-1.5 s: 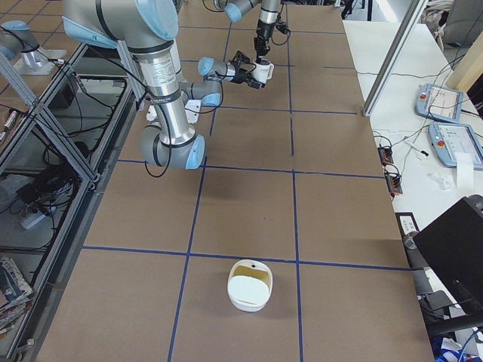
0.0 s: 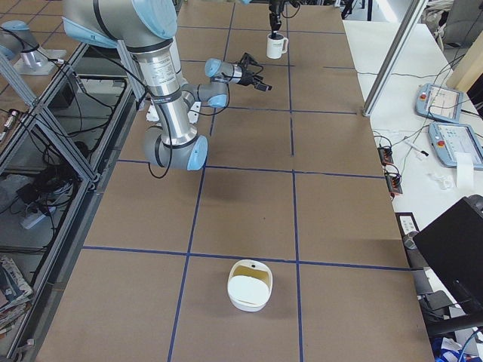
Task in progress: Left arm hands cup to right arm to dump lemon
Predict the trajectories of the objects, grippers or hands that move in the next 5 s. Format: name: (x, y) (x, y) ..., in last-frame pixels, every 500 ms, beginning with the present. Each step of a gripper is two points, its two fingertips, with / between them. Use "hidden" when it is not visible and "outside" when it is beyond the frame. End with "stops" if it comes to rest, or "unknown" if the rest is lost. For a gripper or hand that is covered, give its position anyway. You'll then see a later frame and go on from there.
white mug: (276, 46) (269, 35) (270, 36) (270, 40) (268, 41) stops
robot's left gripper: (272, 33)/(272, 33) (268, 26)/(268, 27) (268, 28)/(268, 28) (271, 33)/(271, 33) (267, 34)/(267, 34) (266, 33)/(266, 34) (268, 29)/(267, 33) (275, 9)/(273, 16) outside/(267, 2) outside outside
robot's right gripper: (267, 85)/(275, 94) (280, 98)/(289, 108) (290, 102)/(299, 115) (299, 111)/(309, 128) (299, 123)/(309, 140) (297, 127)/(307, 144) (290, 139)/(300, 156) (286, 161)/(297, 180) (261, 205)/(267, 229) (250, 221)/(253, 247) (251, 220)/(254, 246)

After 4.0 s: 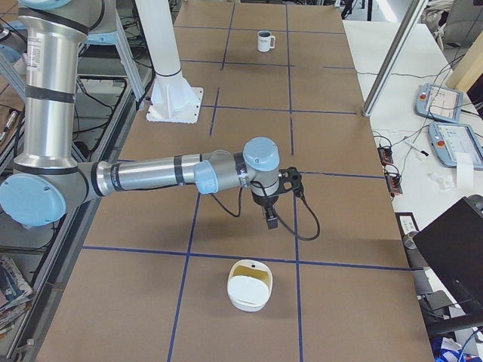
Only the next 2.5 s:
robot's right gripper: (262, 204)/(269, 228) (250, 221)/(253, 246) stops

